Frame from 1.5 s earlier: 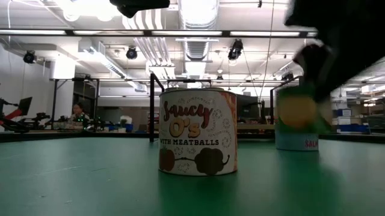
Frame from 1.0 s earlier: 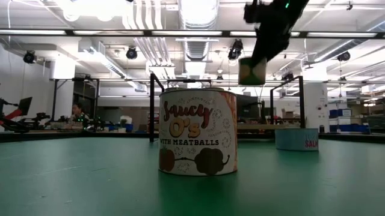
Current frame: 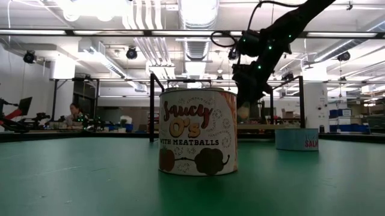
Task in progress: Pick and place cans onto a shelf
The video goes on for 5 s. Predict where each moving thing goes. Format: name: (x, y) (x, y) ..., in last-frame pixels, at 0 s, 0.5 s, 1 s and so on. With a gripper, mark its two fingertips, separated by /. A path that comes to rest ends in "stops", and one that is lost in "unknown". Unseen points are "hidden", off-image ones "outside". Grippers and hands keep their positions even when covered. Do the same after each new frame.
white Saucy O's can: (198, 131) (198, 131) (198, 131) (198, 131) (198, 131) (193, 130) (188, 128) (185, 126) (227, 77) (253, 58) (261, 81)
robot's left gripper: outside outside outside (168, 0)/(168, 0) (168, 0)/outside outside outside outside outside (157, 0)/outside outside
robot's right gripper: (236, 104)/(243, 104) (235, 107)/(244, 107) (229, 79)/(238, 82) (235, 41)/(232, 55) (249, 50)/(232, 73) (241, 111)/(220, 123) (193, 121)/(187, 127) (186, 103)/(183, 113) (244, 54)/(227, 61) (271, 52)/(262, 53) (262, 70)/(258, 69)

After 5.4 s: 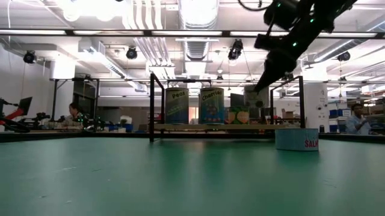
white Saucy O's can: (256, 97) (247, 113) stops
robot's left gripper: outside outside outside outside outside outside (167, 1)/(167, 1) stops
robot's right gripper: (254, 86)/(255, 85) (244, 103)/(246, 102) (244, 105)/(247, 103) (251, 85)/(252, 86) (260, 101)/(260, 101) (256, 102)/(256, 102) (252, 100)/(252, 100) (254, 100)/(254, 100) (235, 82)/(235, 82) (235, 103)/(235, 103) (238, 107)/(238, 107)

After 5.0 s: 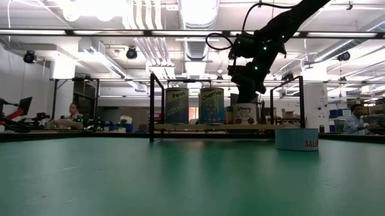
light blue salmon can: (297, 139) (297, 139) (297, 139) (297, 139) (297, 139) (293, 139) (278, 104) (268, 86) (267, 94) (265, 100) (266, 104)
robot's right gripper: (238, 107)/(238, 107) (238, 95)/(238, 95) (253, 52)/(253, 52) (291, 84)/(290, 86) (310, 123)/(300, 124) (302, 144)/(293, 139) (287, 103)/(285, 104) (258, 78)/(263, 78) (265, 95)/(269, 93) (262, 98)/(266, 95) (264, 108)/(267, 103)

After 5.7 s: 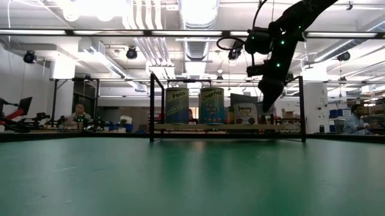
light blue salmon can: (266, 110) (266, 113) (267, 116) (268, 119) stops
flat green and yellow tin: hidden hidden hidden hidden hidden hidden hidden hidden (337, 97) (284, 84) (279, 101)
robot's right gripper: (263, 109)/(266, 104) (263, 108)/(267, 102) (255, 84)/(258, 84) (296, 67)/(297, 73) outside outside outside outside (327, 91)/(330, 98) (277, 85)/(275, 86) (279, 105)/(275, 103)

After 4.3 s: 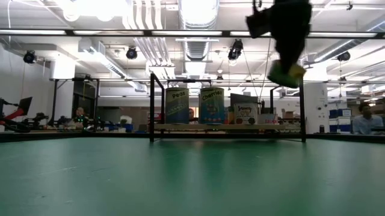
flat green and yellow tin: (286, 74) (280, 96) (278, 107) (276, 112) (275, 116) stops
robot's left gripper: outside (166, 1)/(166, 0) (166, 2)/(166, 2) (166, 2)/(166, 2) (166, 2)/(166, 2) (166, 2)/(166, 2) outside outside outside (82, 7)/(81, 7) (78, 26)/(78, 26)
robot's right gripper: (282, 75)/(284, 80) (281, 101)/(276, 99) (277, 111)/(273, 109) (275, 115)/(272, 110) (274, 120)/(271, 114) (273, 119)/(270, 113) (266, 90)/(266, 88) (245, 25)/(243, 31) (268, 18)/(262, 24) (284, 36)/(277, 40) (296, 47)/(291, 48)

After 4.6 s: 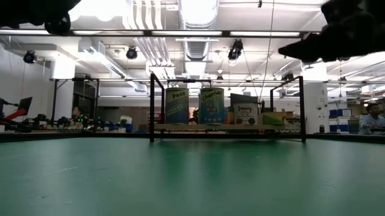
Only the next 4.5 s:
robot's left gripper: (80, 9)/(79, 8) (79, 33)/(78, 32) stops
robot's right gripper: (287, 40)/(281, 43) (296, 45)/(292, 46) (301, 17)/(300, 17) (310, 3)/(309, 4) outside (313, 2)/(312, 3) stops

